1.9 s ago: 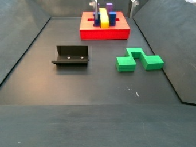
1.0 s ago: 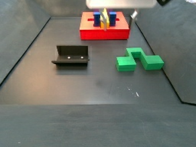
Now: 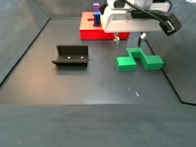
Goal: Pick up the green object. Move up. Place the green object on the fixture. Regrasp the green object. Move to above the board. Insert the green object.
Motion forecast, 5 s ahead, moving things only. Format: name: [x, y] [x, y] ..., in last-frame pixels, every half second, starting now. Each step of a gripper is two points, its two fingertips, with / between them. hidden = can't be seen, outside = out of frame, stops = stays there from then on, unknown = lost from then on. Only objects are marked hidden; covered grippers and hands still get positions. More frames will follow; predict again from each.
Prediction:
green arch-shaped block: [139, 60] [139, 60] [139, 60] [139, 60] [139, 60] [140, 60] [140, 60] [140, 60] [140, 59] [139, 53] [139, 47]
gripper: [117, 46]/[137, 46] [119, 48]/[140, 48] [121, 49]/[141, 48] [123, 51]/[143, 50] [123, 53]/[143, 52] [123, 54]/[143, 53] [128, 54]/[137, 54] [129, 54]/[137, 53] [129, 54]/[137, 53] [131, 45]/[141, 44] [126, 40]/[136, 40]

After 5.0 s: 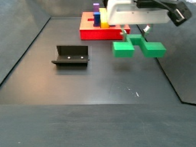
green arch-shaped block: [139, 47] [125, 44] [113, 38] [101, 33] [90, 29] [80, 25] [73, 24] [69, 23] [62, 25] [57, 31] [60, 36]
gripper: [126, 40]/[136, 40] [115, 38]/[125, 39] [105, 32]/[115, 32] [95, 25]/[105, 26] [85, 21]/[96, 23] [77, 18]/[87, 20] [70, 17]/[81, 19] [70, 18]/[81, 18] [60, 17]/[70, 19] [57, 18]/[68, 19] [57, 23]/[67, 24]

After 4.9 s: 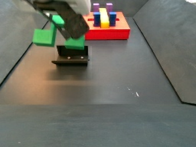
green arch-shaped block: [59, 34] [65, 43] [70, 49] [72, 51] stops
gripper: [56, 22]/[67, 23] [64, 29]/[74, 30] [66, 37]/[76, 38] [61, 37]/[82, 39] [59, 39]/[80, 43] [58, 37]/[80, 40] [55, 33]/[77, 35] [54, 28]/[76, 30] [54, 27]/[78, 28] [54, 25]/[78, 25] [58, 26]/[81, 27]

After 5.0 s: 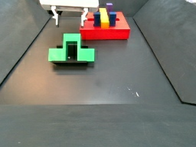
green arch-shaped block: [72, 51] [72, 51] [72, 51] [71, 51] [70, 51] [70, 51] [70, 51] [68, 50] [66, 49] [65, 48] [62, 43]
gripper: [58, 26]/[81, 27] [59, 30]/[82, 31] [60, 32]/[83, 33] [60, 35]/[82, 36] [57, 37]/[80, 38] [58, 39]/[80, 40] [58, 41]/[80, 42] [64, 41]/[74, 41] [63, 41]/[73, 41] [61, 38]/[71, 39] [60, 38]/[70, 39]

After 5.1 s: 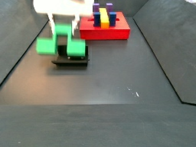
green arch-shaped block: [61, 42] [51, 2] hidden hidden hidden hidden hidden hidden [106, 0] [105, 2] [105, 4]
gripper: [58, 32]/[68, 33] outside outside outside outside outside outside outside outside outside outside

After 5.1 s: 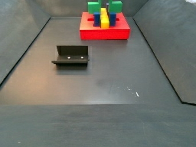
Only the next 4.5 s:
green arch-shaped block: [105, 5] [105, 6] [105, 6] [104, 8] [104, 9] [104, 10] [104, 12] [104, 13] [104, 15] [104, 17]
gripper: outside outside outside outside outside [99, 1]/[107, 1] [100, 2]/[107, 2] [99, 3]/[106, 3] [99, 6]/[106, 6] [99, 11]/[106, 11]

